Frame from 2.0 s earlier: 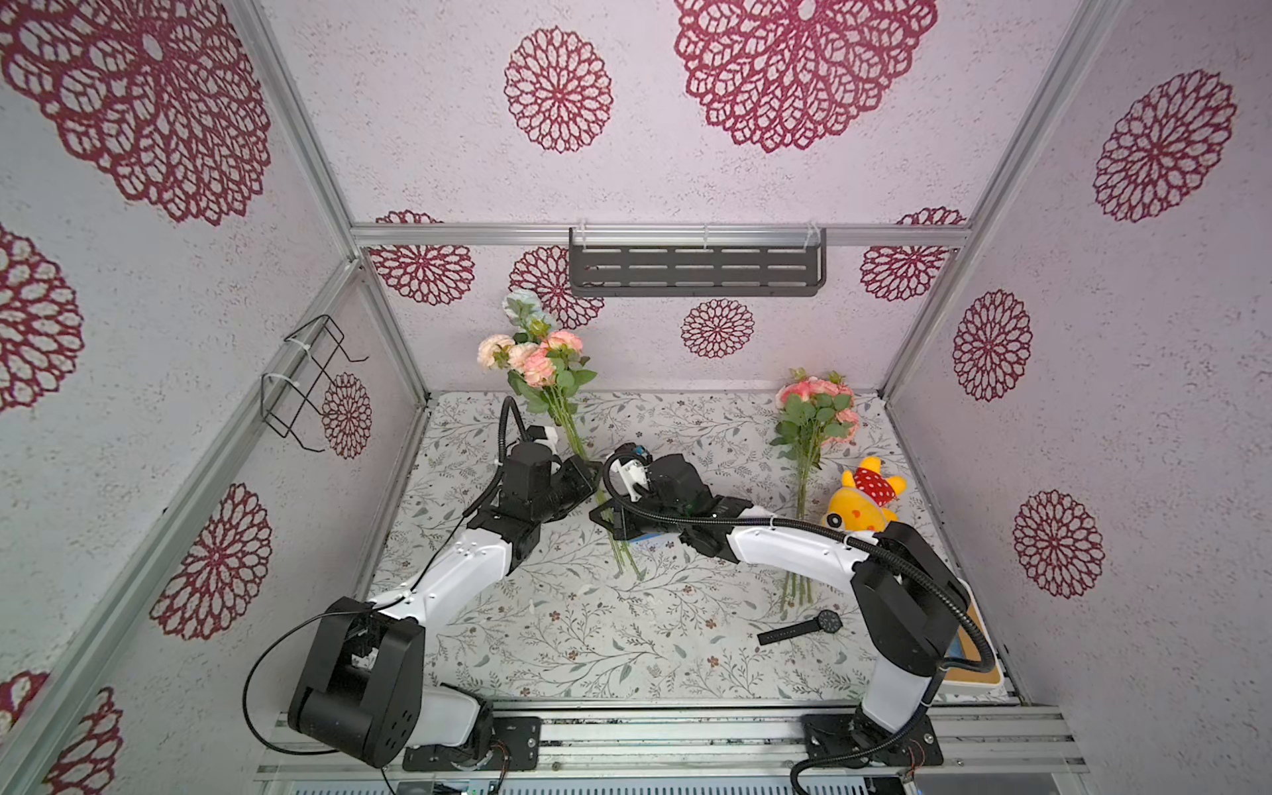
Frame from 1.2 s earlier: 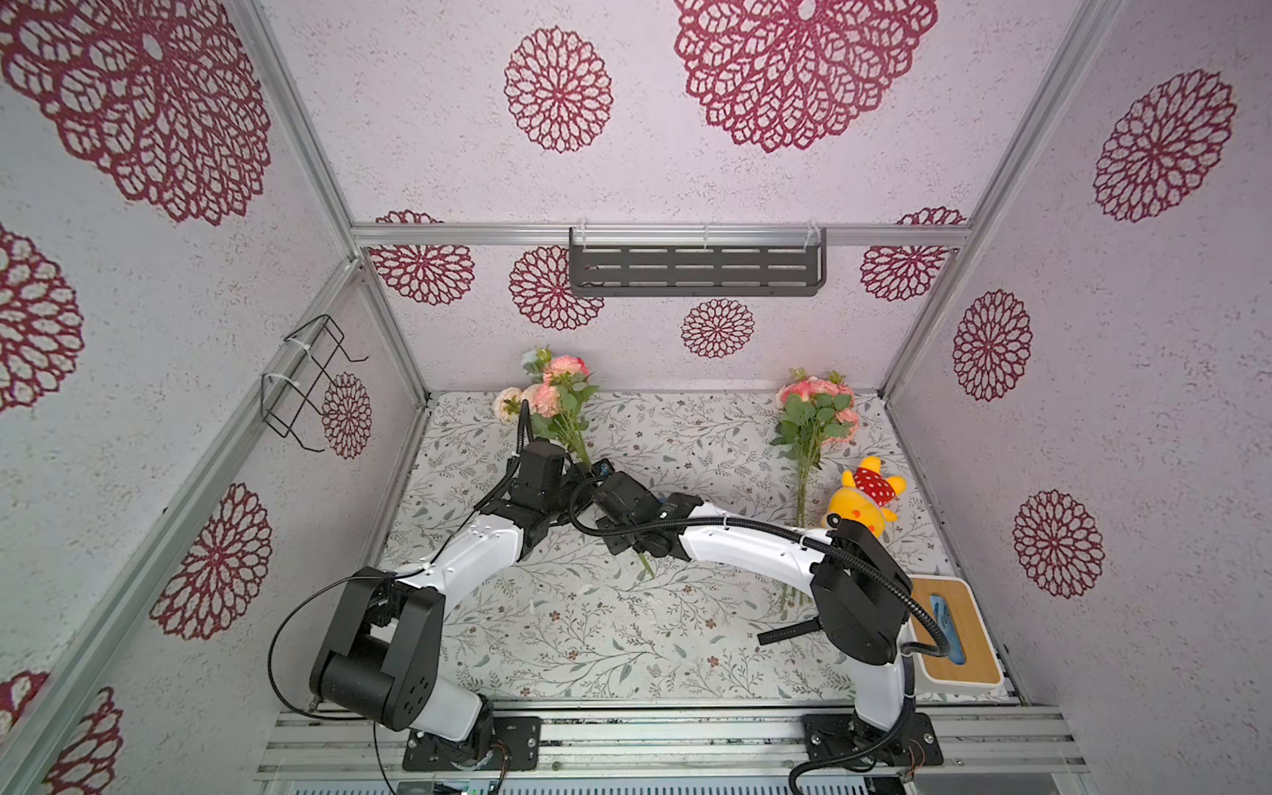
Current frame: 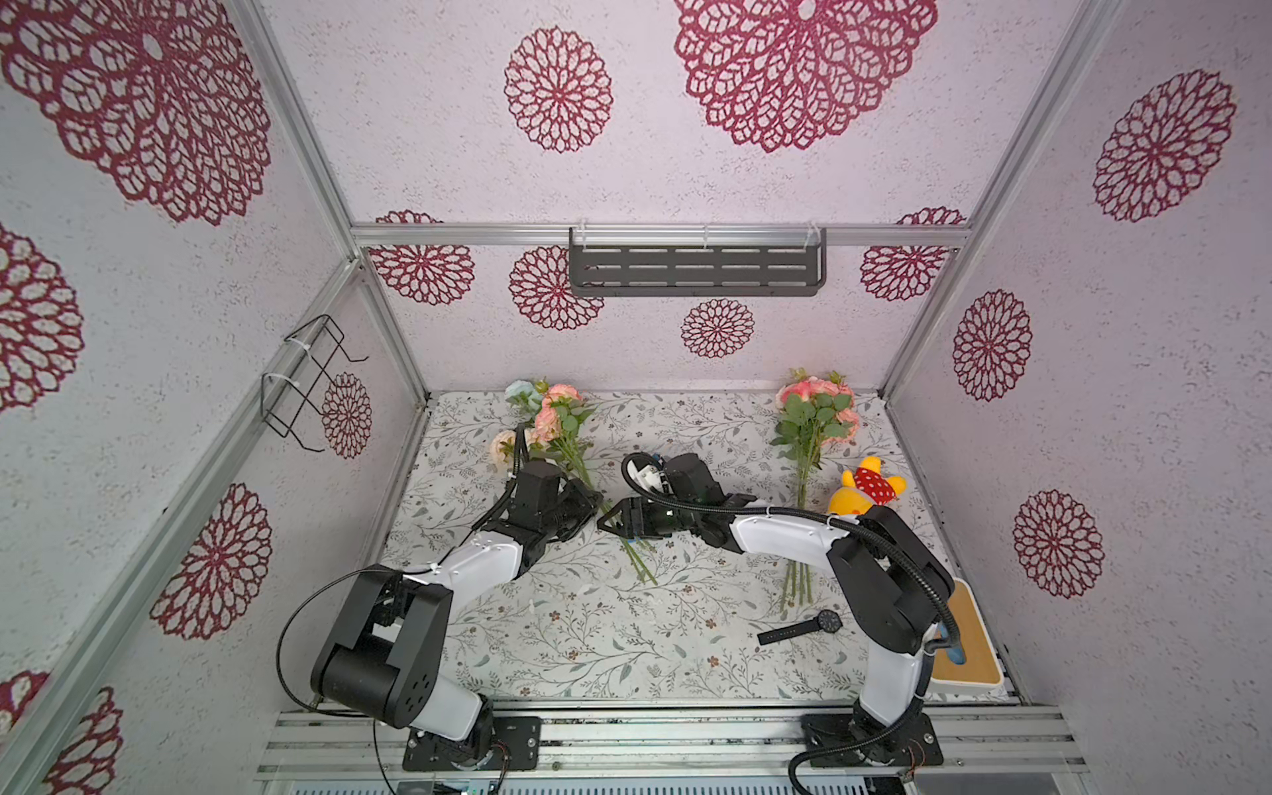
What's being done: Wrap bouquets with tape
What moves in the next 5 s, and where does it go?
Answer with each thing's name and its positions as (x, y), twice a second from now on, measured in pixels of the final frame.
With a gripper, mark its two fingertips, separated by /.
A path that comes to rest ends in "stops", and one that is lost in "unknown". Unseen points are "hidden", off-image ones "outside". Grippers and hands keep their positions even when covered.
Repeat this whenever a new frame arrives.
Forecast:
bouquet of pink and pale blue flowers: (574, 469) (568, 467) (551, 483) (551, 489) (546, 460) (544, 445) (548, 453) (546, 454) (541, 467) (541, 468) (574, 466)
robot's left gripper: (600, 498)/(600, 497) (596, 500)/(597, 499) (587, 515)/(596, 502) (598, 514)/(600, 512) (596, 493)/(597, 491) (596, 472)/(598, 470) (590, 482)/(599, 468) (595, 489)/(600, 482) (590, 505)/(591, 503) (588, 503)/(590, 501) (607, 508)/(610, 507)
robot's right gripper: (598, 523)/(617, 525) (606, 535)/(608, 536) (607, 553)/(610, 551) (608, 556)/(619, 547) (611, 505)/(640, 499) (587, 526)/(589, 526) (598, 534)/(602, 533) (598, 532)/(602, 530) (594, 546)/(624, 527) (664, 488)/(702, 482) (616, 526)/(644, 518)

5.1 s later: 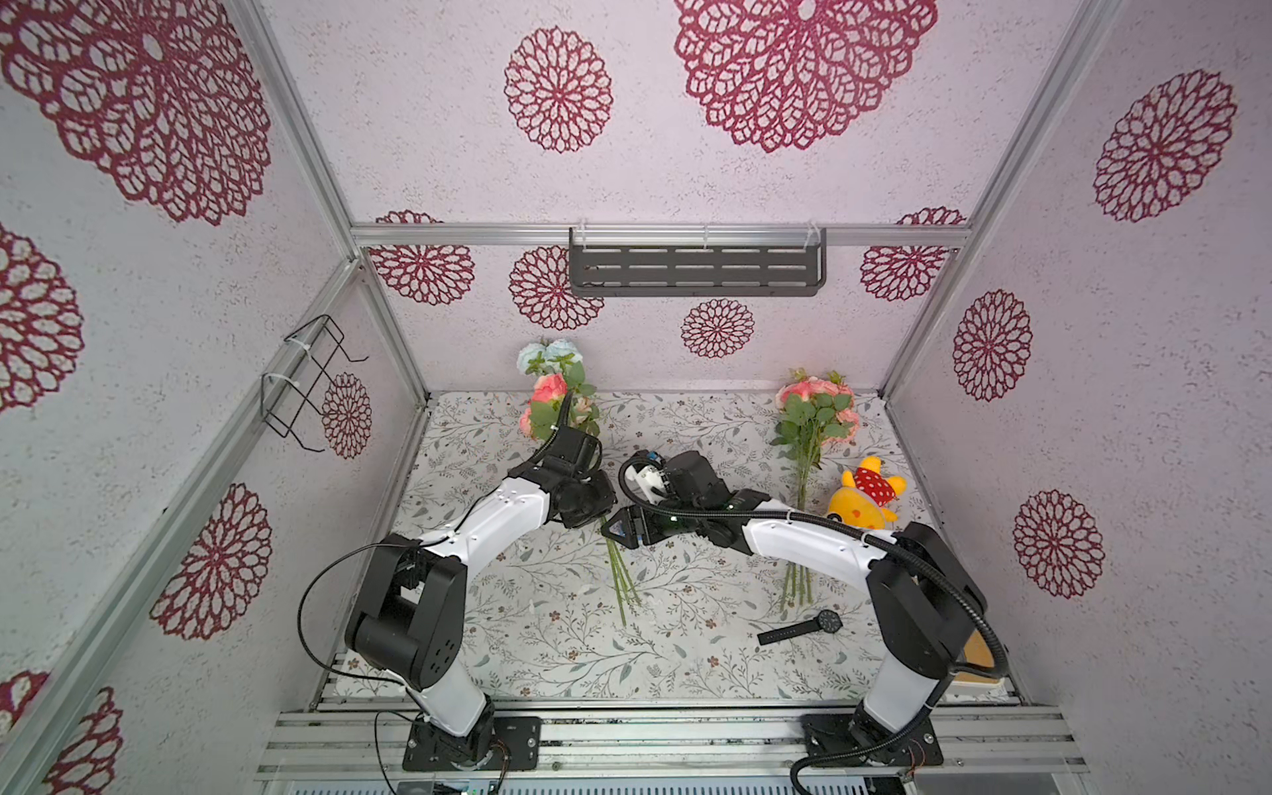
bouquet of pink and pale blue flowers: (580, 465) (578, 467) (572, 467) (616, 451) (713, 447) (727, 490) (725, 499) stops
robot's left gripper: (609, 507)/(612, 506) (610, 506)/(613, 504) (597, 513)/(618, 497) (564, 506)/(597, 475) (564, 505)/(597, 474) (571, 511)/(603, 480) (573, 511)/(605, 481) (568, 511)/(602, 481) (472, 471)/(520, 449) (436, 505)/(485, 487) (433, 512)/(481, 498)
robot's right gripper: (603, 531)/(629, 522) (594, 528)/(603, 525) (604, 528)/(608, 527) (637, 509)/(641, 508) (725, 513)/(730, 514) (724, 557)/(728, 558) (719, 562)/(724, 563) (713, 556)/(743, 563) (791, 452)/(838, 464) (829, 505)/(876, 515) (823, 501)/(874, 509)

